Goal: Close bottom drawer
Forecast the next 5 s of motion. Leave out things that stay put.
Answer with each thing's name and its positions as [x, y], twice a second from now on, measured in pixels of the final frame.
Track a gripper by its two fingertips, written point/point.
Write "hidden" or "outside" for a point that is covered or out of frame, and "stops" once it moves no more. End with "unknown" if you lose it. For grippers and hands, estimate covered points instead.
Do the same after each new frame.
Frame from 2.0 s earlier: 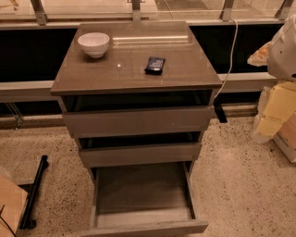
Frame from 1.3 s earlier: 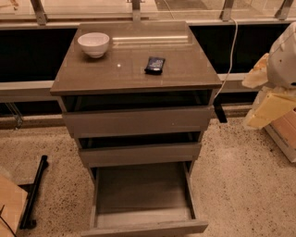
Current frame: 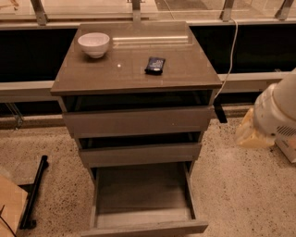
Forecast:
robot gripper with yellow fingers: [236, 134]/[238, 141] [233, 151]/[235, 157] [230, 167]/[232, 172] [224, 178]/[226, 183] [217, 190]/[219, 194] [214, 193]/[215, 197] [211, 199]/[213, 204] [209, 200]/[211, 205] [206, 206]/[207, 210] [204, 209]/[205, 214] [203, 211]/[204, 216]

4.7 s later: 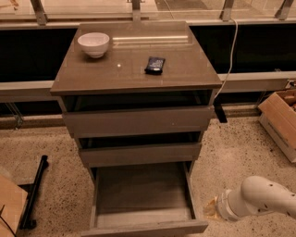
grey bottom drawer: [144, 200] [144, 200] [144, 200] [144, 200] [144, 200] [144, 200] [144, 200] [144, 200] [144, 198] [144, 196] [143, 193]
robot gripper with yellow fingers: [203, 210]/[205, 215] [202, 212]/[203, 216] [199, 216]/[201, 220] [197, 221]/[198, 225] [196, 223]/[197, 227] [196, 223]/[198, 228] [198, 225]/[199, 230] [195, 226]/[196, 230] [191, 227]/[192, 231] [186, 227]/[187, 231] [182, 224]/[184, 227]

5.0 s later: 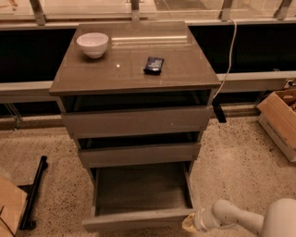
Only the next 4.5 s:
grey bottom drawer: [143, 193] [143, 189] [143, 184] [142, 179] [142, 177] [143, 173] [143, 168] [142, 164] stops
robot gripper with yellow fingers: [182, 224]/[184, 227] [180, 216]/[181, 220] [180, 211]/[181, 215] [180, 207]/[181, 211] [175, 202]/[176, 206] [170, 195]/[171, 198] [169, 186]/[170, 189] [169, 185]/[169, 191] [169, 182]/[168, 194] [169, 180]/[167, 198]

